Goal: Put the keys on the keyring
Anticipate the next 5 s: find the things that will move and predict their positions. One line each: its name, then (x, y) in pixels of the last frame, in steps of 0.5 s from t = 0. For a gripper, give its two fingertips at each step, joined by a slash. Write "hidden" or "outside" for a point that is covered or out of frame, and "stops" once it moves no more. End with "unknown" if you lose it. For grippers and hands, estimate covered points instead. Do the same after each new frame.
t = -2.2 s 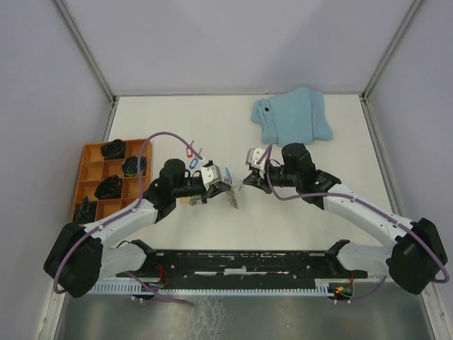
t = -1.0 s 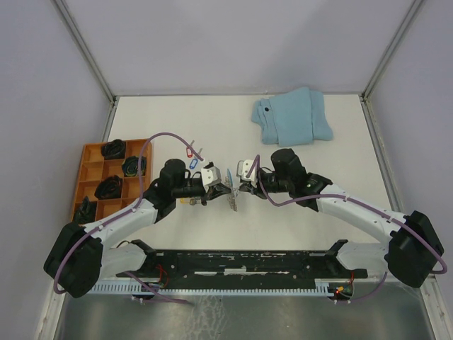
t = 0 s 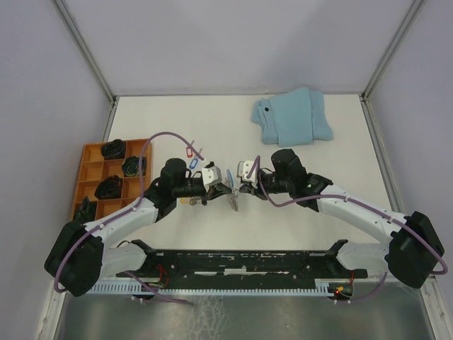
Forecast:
robot's left gripper: (232, 191)/(232, 191) (232, 191)/(232, 191) (232, 192)/(232, 192) (232, 192)/(232, 192) (233, 193)/(233, 193) (233, 192)/(233, 192) (233, 191)/(233, 191) (233, 189)/(233, 189) (235, 185)/(235, 185) stops

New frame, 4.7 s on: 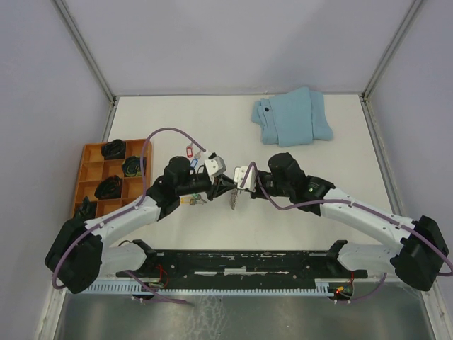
robot's left gripper: (235, 182)/(236, 185) (234, 183)/(236, 190) (237, 186)/(239, 193) (241, 192)/(241, 192) (241, 191)/(241, 191) (238, 189)/(238, 189) (237, 186)/(237, 186) (237, 187)/(237, 187) (237, 188)/(237, 188) (238, 185)/(238, 185) (239, 179)/(239, 179)

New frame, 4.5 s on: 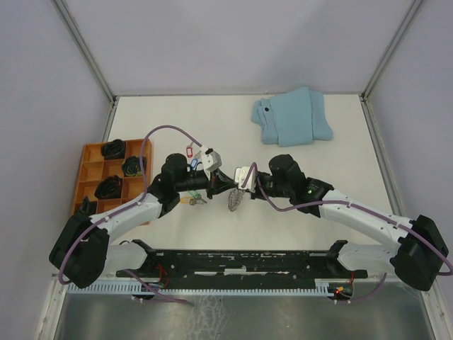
large metal keyring with blue grip: (236, 193) (237, 192) (239, 192) (238, 193) (237, 195) (236, 195) (234, 194) (233, 193) (237, 193) (234, 191) (231, 185)
robot's right gripper: (240, 187)/(240, 187) (240, 185)/(240, 185) (242, 185)/(242, 185) (241, 186)/(241, 186) (241, 188)/(241, 188) (245, 188)/(245, 188) (243, 188)/(243, 188) (240, 187)/(240, 187) (242, 184)/(242, 184) (239, 185)/(239, 185) (246, 189)/(251, 177)

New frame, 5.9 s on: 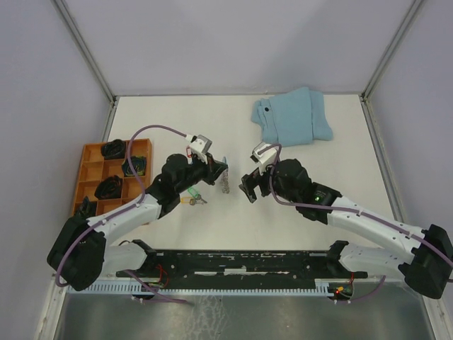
large metal keyring with blue grip: (225, 176) (226, 176) (225, 177) (229, 185) (234, 195) (236, 198) stops
robot's left gripper: (227, 165)/(227, 165) (234, 163)/(234, 163) (236, 166)/(236, 166) (241, 172)/(241, 172) (251, 198)/(252, 199) (238, 187)/(243, 190) (228, 195)/(234, 197) (228, 196)/(233, 198) (228, 196)/(233, 199) (226, 194)/(231, 196) (226, 191)/(230, 193)
robot's right gripper: (240, 185)/(259, 168) (240, 181)/(257, 172) (240, 183)/(253, 177) (244, 180)/(257, 174) (255, 190)/(268, 183) (255, 201)/(262, 197) (246, 207)/(250, 204) (247, 206)/(250, 204) (249, 205)/(250, 204) (249, 199)/(249, 199) (251, 199)/(254, 197)

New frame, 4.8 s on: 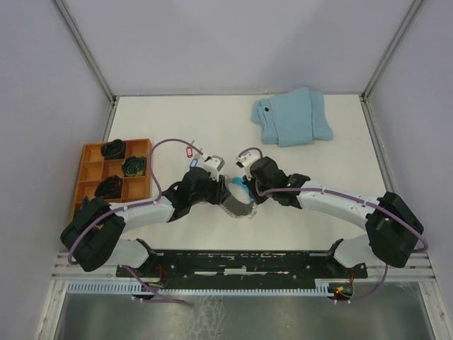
large metal keyring with blue grip: (238, 198) (238, 198) (239, 198) (238, 197) (238, 197) (237, 197) (237, 196) (235, 194) (232, 188) (243, 183) (241, 183)
robot's left gripper: (225, 191)/(230, 193) (228, 195)/(232, 198) (228, 199)/(233, 201) (229, 200)/(233, 202) (230, 201)/(234, 203) (231, 201)/(235, 203) (231, 200)/(235, 202) (231, 199)/(234, 201) (225, 188)/(229, 189) (222, 177)/(226, 178) (234, 171)/(237, 173)
robot's right gripper: (250, 195)/(251, 194) (255, 206)/(259, 203) (253, 208)/(259, 205) (252, 209)/(254, 208) (250, 207)/(252, 206) (248, 207)/(250, 206) (248, 206)/(250, 205) (248, 204)/(248, 204) (243, 191)/(243, 191) (241, 170)/(241, 170) (237, 174)/(237, 174)

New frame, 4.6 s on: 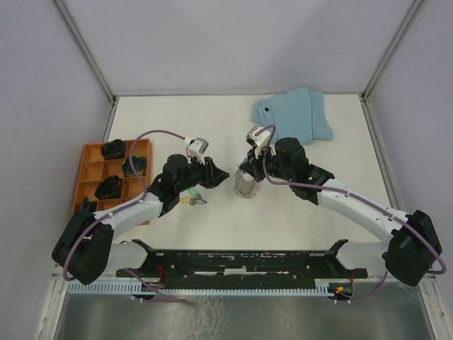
large metal keyring with blue grip: (246, 181) (239, 184) (239, 184) (239, 186) (238, 186) (239, 186) (239, 186) (238, 188) (237, 189) (236, 190) (233, 190)
robot's left gripper: (225, 173)/(229, 174) (238, 175)/(241, 176) (228, 174)/(231, 176) (229, 177)/(231, 180) (231, 178)/(232, 180) (235, 179)/(235, 180) (231, 177)/(232, 180) (232, 178)/(233, 181) (234, 184)/(234, 185) (234, 184)/(234, 184) (231, 180)/(231, 180)
robot's right gripper: (240, 166)/(240, 166) (236, 175)/(236, 175) (238, 174)/(238, 174) (237, 177)/(237, 177) (237, 178)/(237, 178) (237, 181)/(237, 181) (238, 179)/(238, 179) (236, 179)/(236, 179) (235, 183)/(235, 183) (236, 184)/(238, 180) (243, 174)/(257, 157)

